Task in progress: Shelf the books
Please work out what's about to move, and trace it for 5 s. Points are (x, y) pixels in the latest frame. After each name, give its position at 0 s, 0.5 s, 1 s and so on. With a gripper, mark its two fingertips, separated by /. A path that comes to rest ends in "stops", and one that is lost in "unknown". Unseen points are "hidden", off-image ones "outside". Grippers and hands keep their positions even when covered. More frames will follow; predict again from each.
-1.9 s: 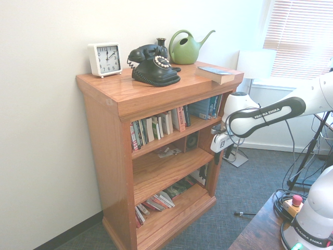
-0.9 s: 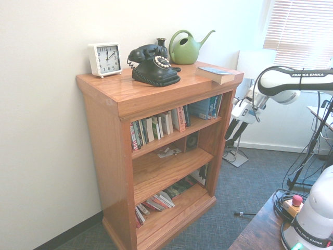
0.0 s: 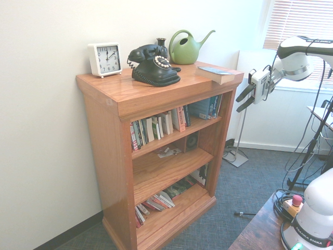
robot gripper: (237, 101)/(238, 111) (236, 92)/(234, 104) (239, 78)/(235, 91) (237, 74)/(233, 88) (230, 72)/(226, 87) (224, 71)/(221, 86) (221, 72)/(219, 86) (221, 72)/(219, 86) (221, 74)/(219, 85) (221, 77)/(220, 84) (225, 79)/(224, 86)

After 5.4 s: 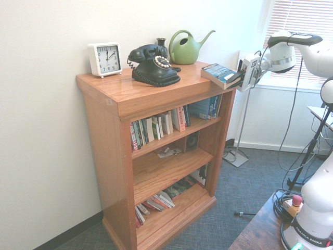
blue paperback book: (221, 76) (232, 80) (245, 82) (253, 92) (258, 107) (247, 112) (236, 116) (228, 118) (222, 117) (216, 116) (213, 115)
robot gripper: (227, 82)/(228, 88) (238, 91)/(240, 95) (250, 97)/(252, 101) (257, 109)/(260, 111) (261, 124)/(265, 126) (251, 128)/(256, 128) (243, 131)/(247, 131) (236, 132)/(240, 131) (229, 130)/(234, 129) (223, 130)/(227, 128) (220, 129)/(223, 128)

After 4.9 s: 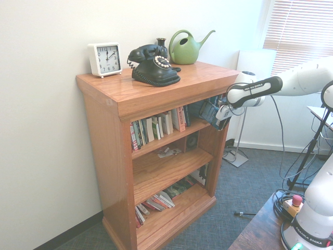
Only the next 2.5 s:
blue paperback book: (213, 115) (210, 115) (208, 114) (206, 113) stops
robot gripper: (220, 129)/(223, 128) (217, 129)/(220, 128) (214, 126)/(218, 125) (212, 124)/(216, 123) stops

